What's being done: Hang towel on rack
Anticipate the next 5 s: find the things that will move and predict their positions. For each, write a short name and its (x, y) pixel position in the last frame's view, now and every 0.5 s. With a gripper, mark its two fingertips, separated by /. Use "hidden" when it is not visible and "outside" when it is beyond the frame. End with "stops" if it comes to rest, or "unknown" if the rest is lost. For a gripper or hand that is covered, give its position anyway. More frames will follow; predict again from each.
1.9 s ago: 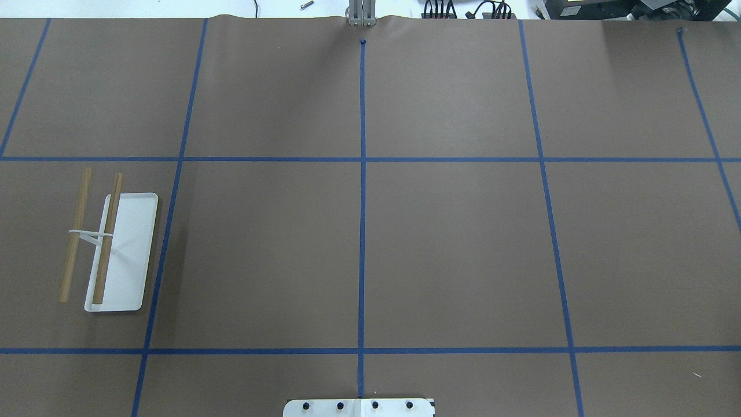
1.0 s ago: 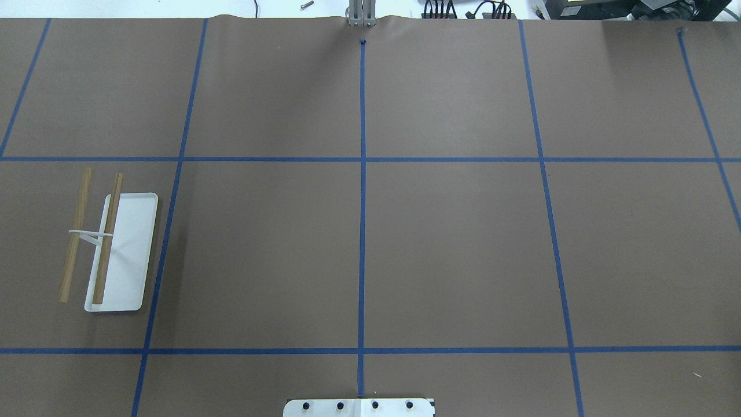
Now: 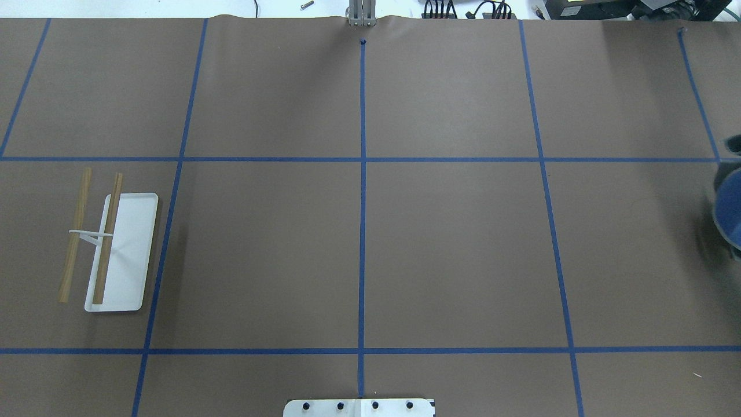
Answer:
blue towel: (733, 209) (599, 136) (503, 107) (449, 87) (404, 70) (366, 55) (341, 44) (330, 36) (327, 33) (325, 32) (320, 34)
robot's left gripper: outside outside (93, 82)/(135, 51) (195, 112)/(233, 78) (253, 124)/(279, 76) (276, 124)/(292, 72) (282, 116)/(291, 61) (289, 109)/(291, 55) (286, 94)/(279, 42) (286, 90)/(278, 39) (292, 92)/(284, 42)
robot's right gripper: outside (623, 82)/(624, 83) (522, 55)/(523, 56) (470, 26)/(471, 27) (433, 14)/(433, 15) outside outside outside outside outside outside

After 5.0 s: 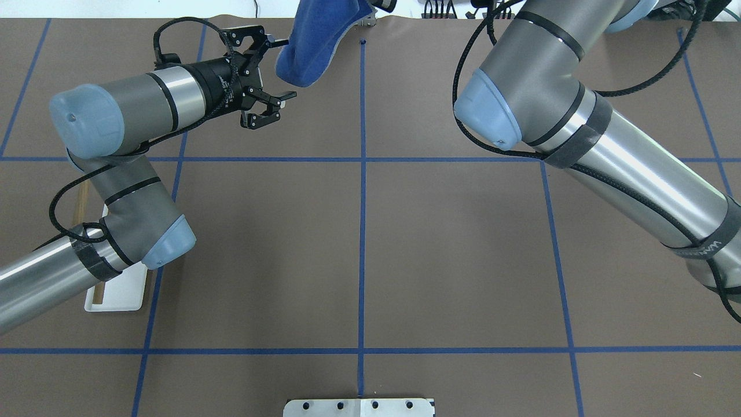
blue towel: (320, 35) (324, 35) (338, 53) (279, 99) (220, 145) (161, 189) (108, 218) (98, 225) (91, 222) stops
robot's left gripper: (292, 91)/(284, 43) (292, 71)/(286, 49) (289, 60)/(289, 58) (285, 63)/(285, 62) (243, 92)/(244, 91) (137, 143)/(137, 142) (72, 177)/(73, 177) (45, 193)/(45, 193) (32, 201)/(32, 201) (28, 205)/(28, 204) (26, 206)/(27, 206)
robot's right gripper: outside outside outside/(356, 2) outside/(406, 48) (450, 9)/(456, 71) (463, 23)/(474, 81) (470, 33)/(484, 88) stops

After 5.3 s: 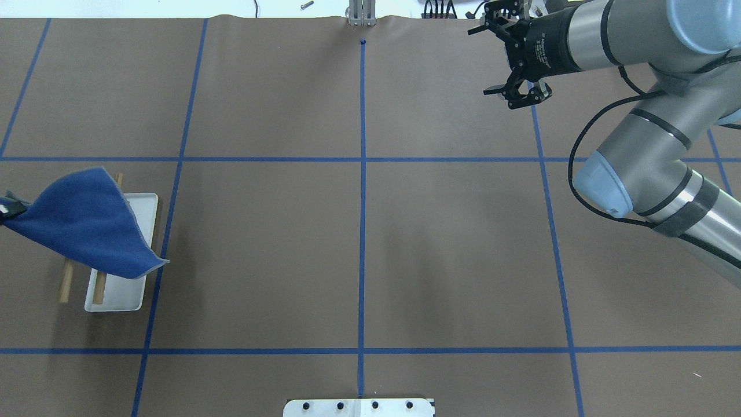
blue towel: (88, 224) (96, 225) (104, 227) stops
robot's left gripper: (24, 209)/(25, 207) (7, 222)/(18, 200) outside/(12, 193) outside outside outside outside outside outside outside outside
robot's right gripper: (472, 35)/(486, 89) (470, 38)/(484, 91) (483, 35)/(500, 86) (559, 44)/(586, 85) (657, 78)/(693, 104) (736, 140)/outside outside outside outside outside outside

